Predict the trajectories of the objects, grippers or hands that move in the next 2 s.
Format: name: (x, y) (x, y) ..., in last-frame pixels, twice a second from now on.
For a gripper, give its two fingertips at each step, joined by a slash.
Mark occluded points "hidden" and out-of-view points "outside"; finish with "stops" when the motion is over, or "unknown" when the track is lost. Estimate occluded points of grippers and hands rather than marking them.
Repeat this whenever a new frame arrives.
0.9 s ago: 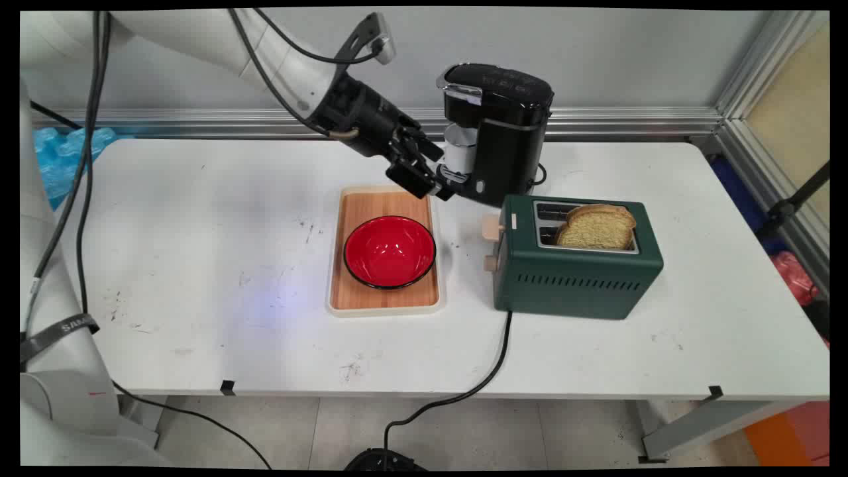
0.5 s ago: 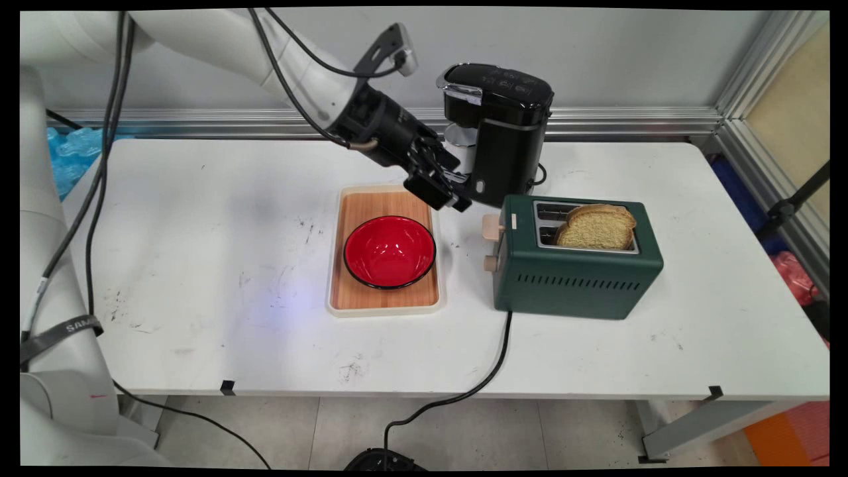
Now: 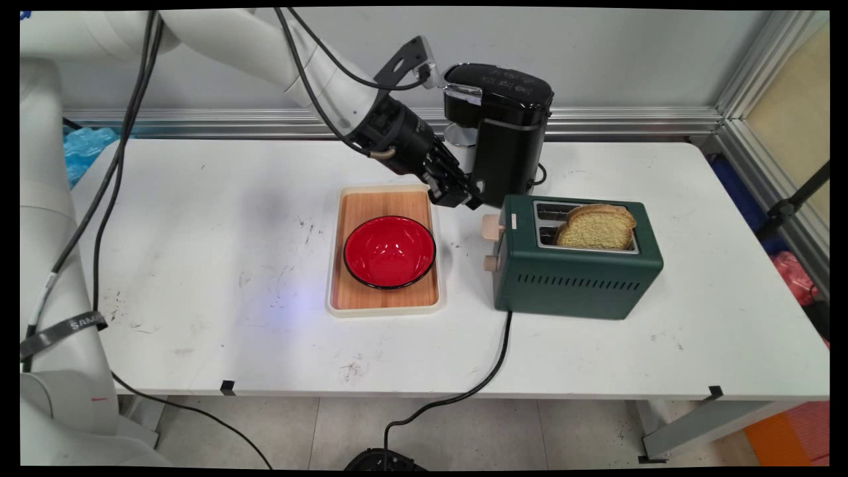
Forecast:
black robot gripper: (474, 205)/(477, 197) (480, 210)/(483, 204) (487, 217)/(491, 212) (490, 226)/(494, 220) (492, 233)/(496, 228)

